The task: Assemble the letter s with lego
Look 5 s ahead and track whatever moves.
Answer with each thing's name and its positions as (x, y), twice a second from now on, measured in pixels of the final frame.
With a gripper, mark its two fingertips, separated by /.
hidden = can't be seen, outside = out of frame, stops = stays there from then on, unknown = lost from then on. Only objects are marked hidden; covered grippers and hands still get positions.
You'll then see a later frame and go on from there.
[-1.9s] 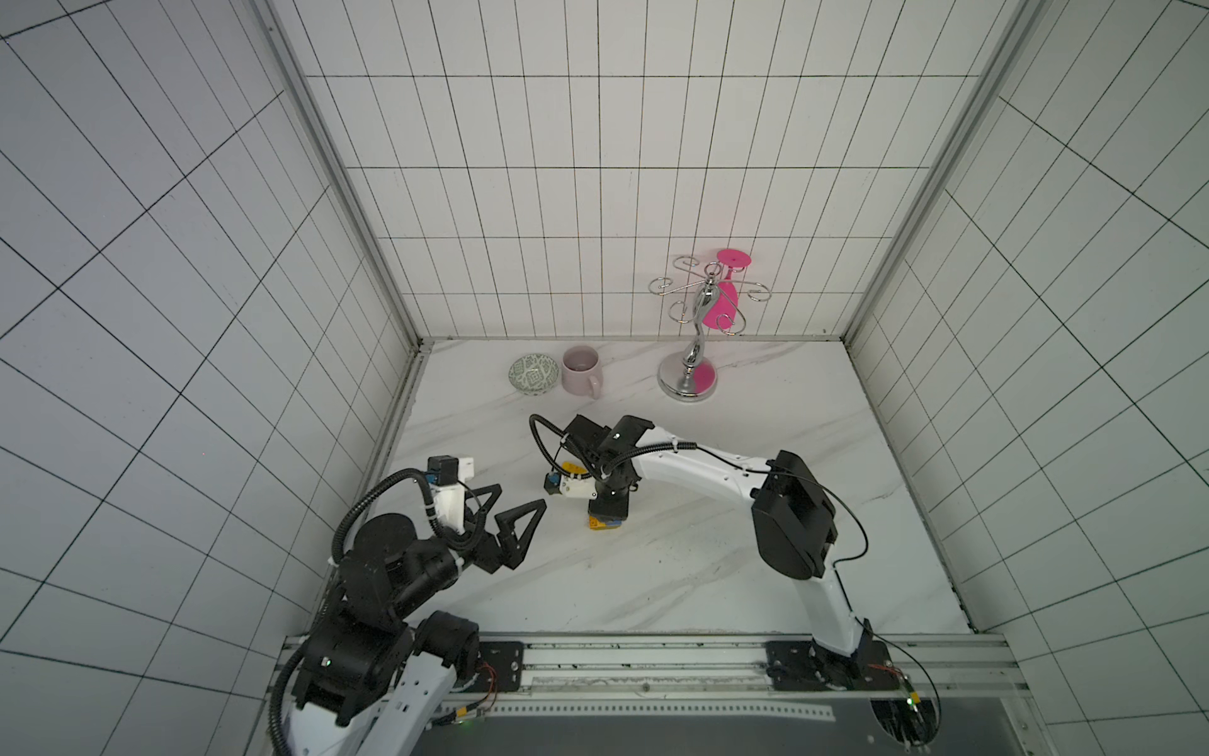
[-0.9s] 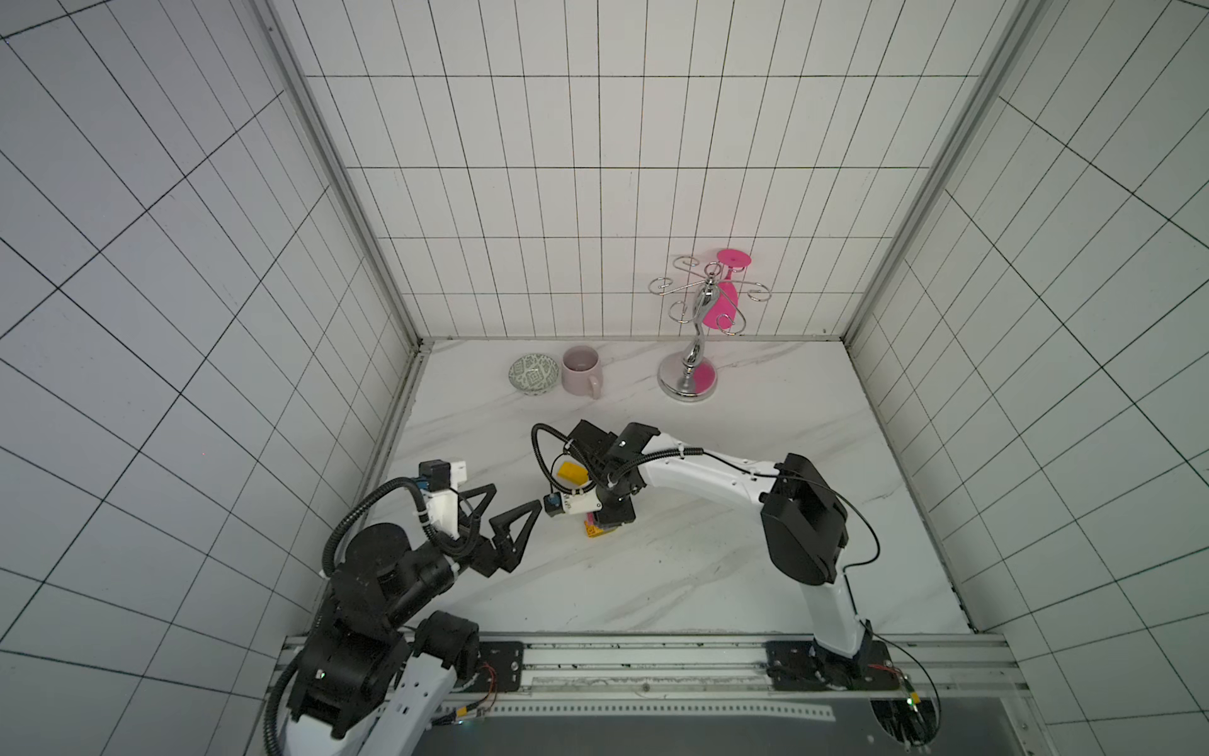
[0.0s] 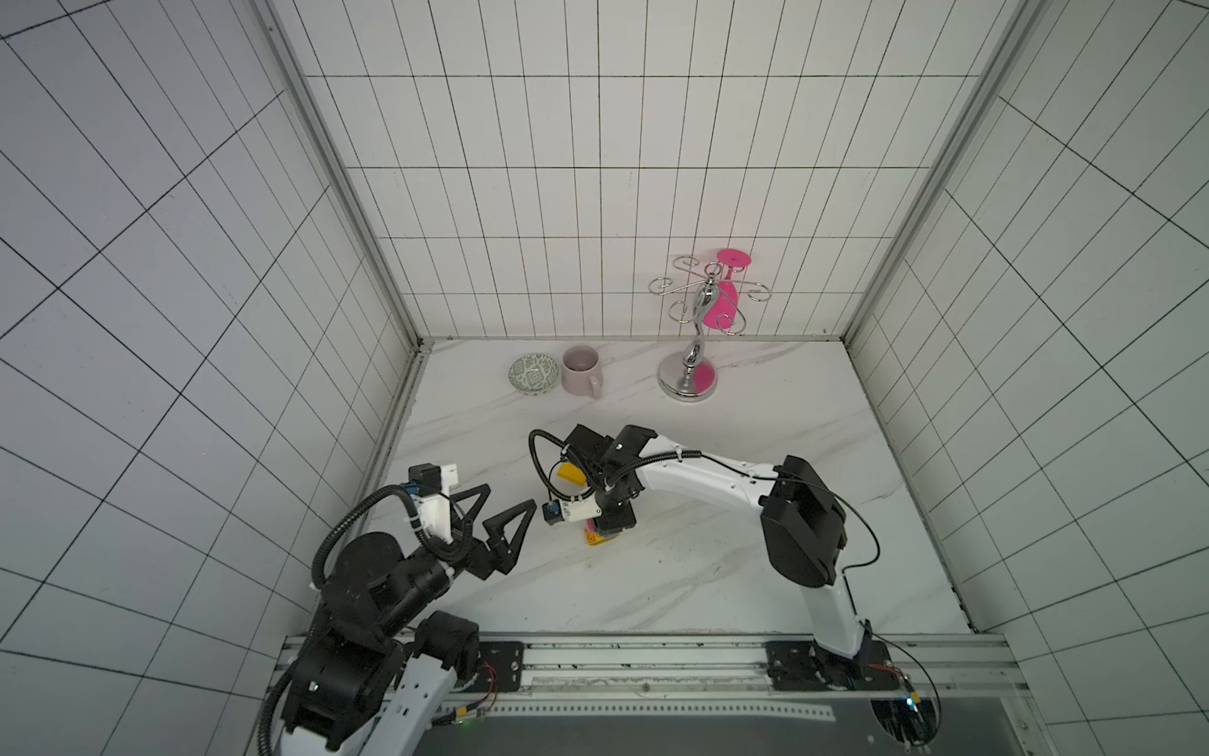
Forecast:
pink lego brick: (595, 525) (620, 495) (644, 465) (654, 471) (663, 471) (638, 481) (604, 497) (604, 508) (600, 513) stops
left gripper: (535, 503)/(489, 488) (559, 523)/(530, 511) (584, 542)/(571, 535) (595, 539)/(606, 518) (587, 535)/(616, 499) (567, 484)/(581, 464) (537, 440)/(530, 438) (523, 462)/(510, 464) (520, 471)/(509, 474) stops
right gripper: (603, 533)/(599, 518) (621, 507)/(624, 490) (640, 480)/(650, 463) (650, 486)/(659, 469) (659, 486)/(669, 469) (636, 496)/(644, 479) (604, 512)/(611, 495) (600, 519)/(608, 504) (598, 524)/(606, 509) stops

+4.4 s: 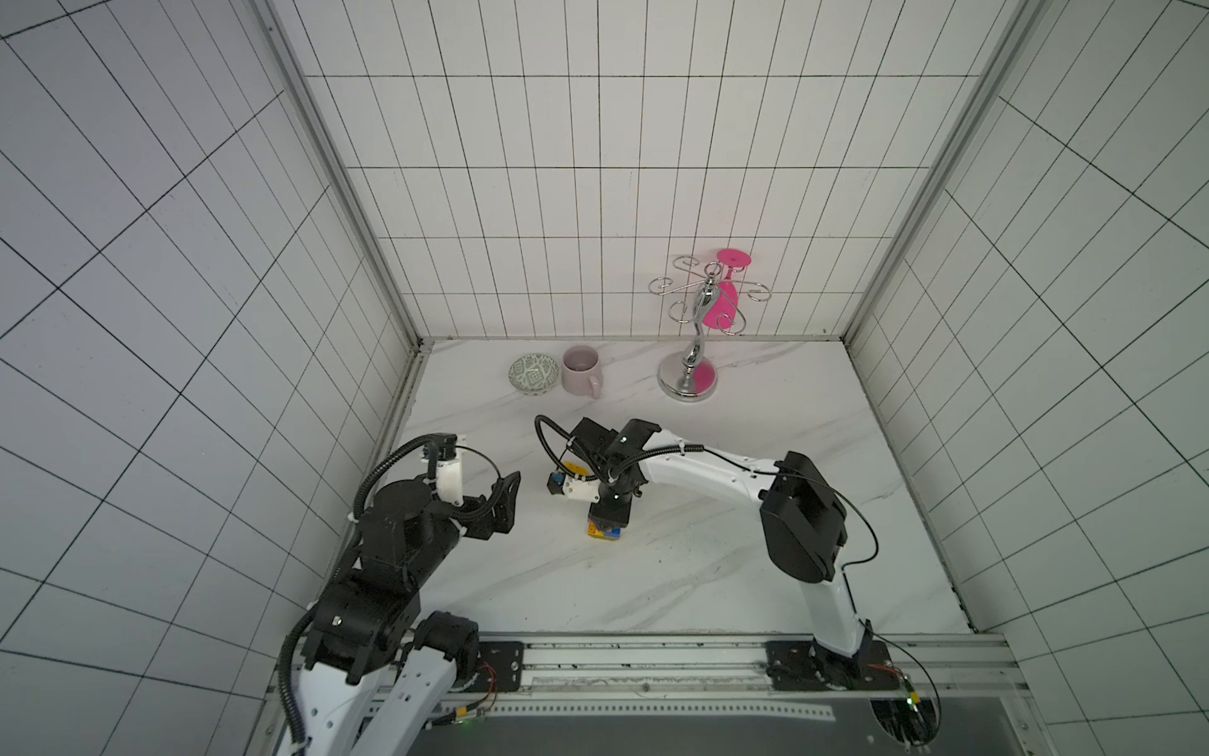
left gripper: (521, 472)/(510, 474) (520, 472)/(508, 474) (518, 472)/(508, 474) (516, 472)/(506, 474) (516, 472)/(506, 474) (518, 469)/(507, 469) (527, 455)/(507, 447) (529, 454)/(503, 443) (536, 456)/(512, 447) (555, 458)/(536, 453) (579, 487)/(563, 475)
right gripper: (597, 525)/(604, 510) (595, 527)/(603, 512) (593, 531)/(601, 516) (593, 533)/(599, 518) (594, 534)/(600, 516) (592, 511)/(602, 499) (576, 462)/(598, 470) (565, 475)/(585, 486) (573, 467)/(592, 479) (589, 436)/(612, 451) (642, 424)/(670, 452)

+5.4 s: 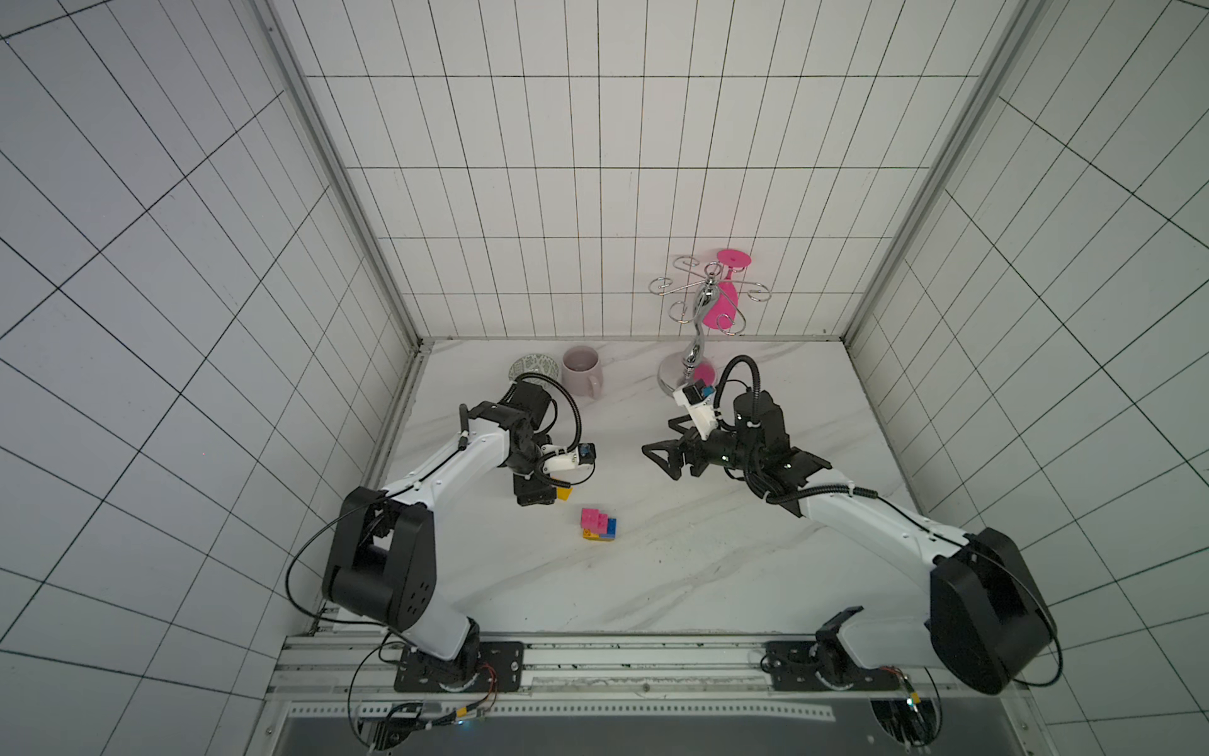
yellow lego brick: (555, 490) (557, 491) (559, 482) (561, 472) (574, 476) (572, 491) (572, 495) (572, 495) (583, 507) stops
left gripper: (552, 501)/(553, 484) (555, 503)/(559, 486) (554, 494)/(558, 478) (553, 486)/(557, 471) (569, 507)/(569, 484) (569, 522)/(569, 499) (569, 525)/(569, 503) (569, 525)/(569, 503) (578, 527)/(578, 506) stops
right gripper: (642, 448)/(674, 478) (642, 438)/(676, 472) (644, 461)/(681, 491) (646, 484)/(686, 510) (631, 565)/(673, 578) (608, 546)/(631, 531) (599, 541)/(612, 520) stops

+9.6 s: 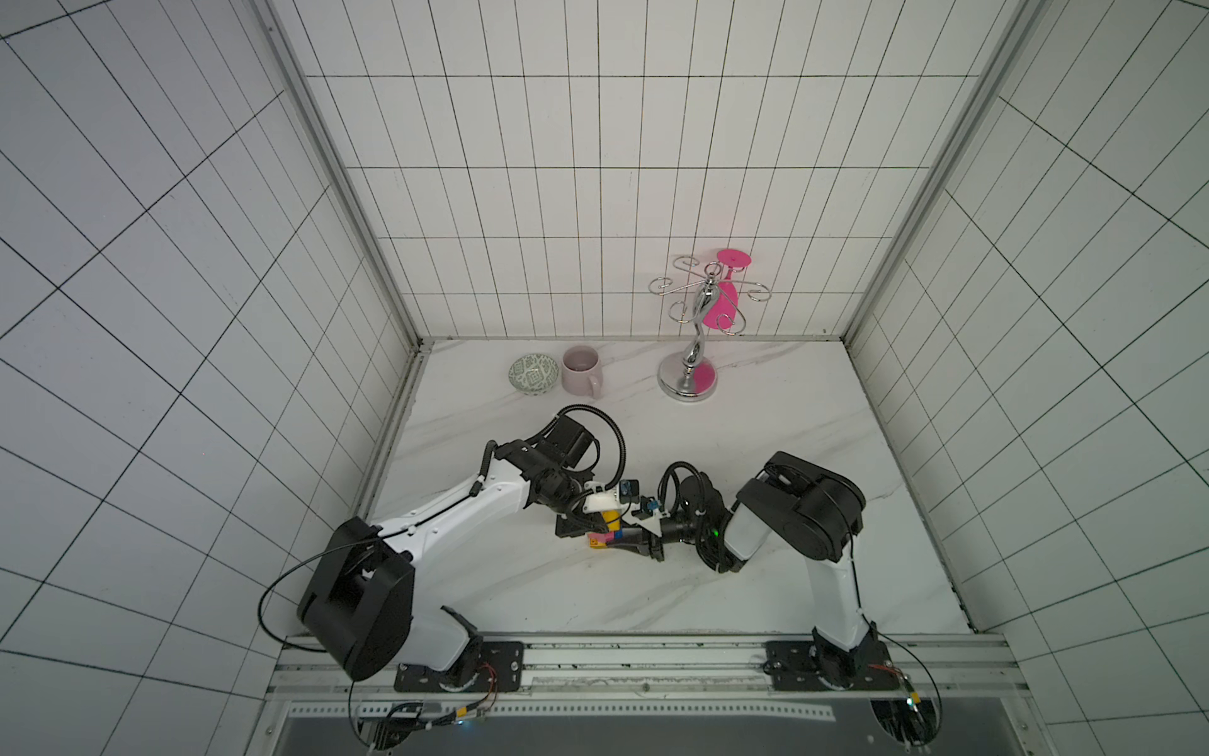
left gripper: (606, 529)/(604, 510) (606, 529)/(604, 510) (608, 529)/(606, 510) (610, 529)/(608, 510) (610, 529)/(608, 510) (609, 526)/(605, 507) (604, 506)/(597, 491) (590, 472)/(586, 465) (591, 493)/(588, 489) (595, 512)/(591, 508) (595, 512)/(591, 508)

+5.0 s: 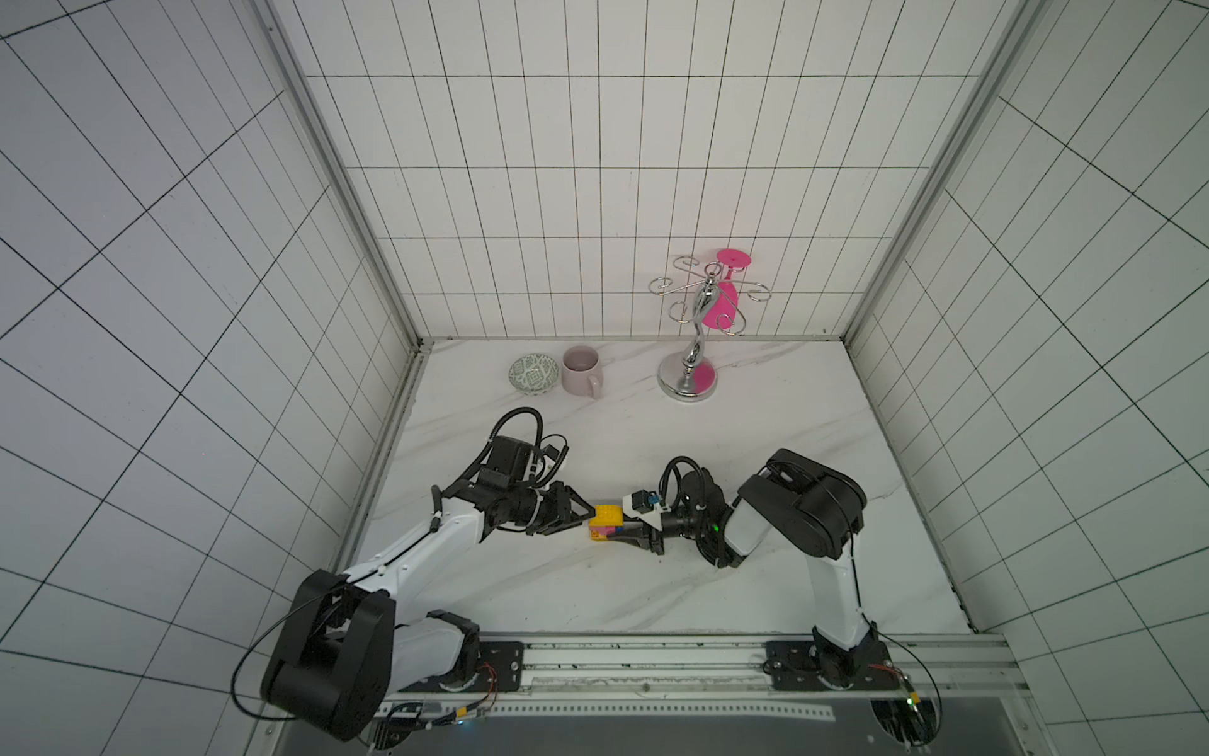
left gripper: (595, 512)/(591, 508) (593, 512)/(589, 508) (593, 513)/(591, 509) (598, 513)/(595, 510) (601, 514)/(597, 510) (599, 513)/(595, 509) (601, 510)/(597, 507) (595, 503)/(592, 499) (590, 490)/(586, 487) (582, 474)/(580, 470) (589, 474)/(587, 470)
right gripper: (608, 539)/(616, 522) (608, 539)/(616, 522) (608, 539)/(616, 522) (608, 539)/(616, 522) (608, 539)/(616, 522) (608, 539)/(616, 522) (608, 537)/(616, 520) (610, 535)/(618, 518) (617, 528)/(625, 511) (627, 531)/(636, 494) (639, 487)/(672, 495)

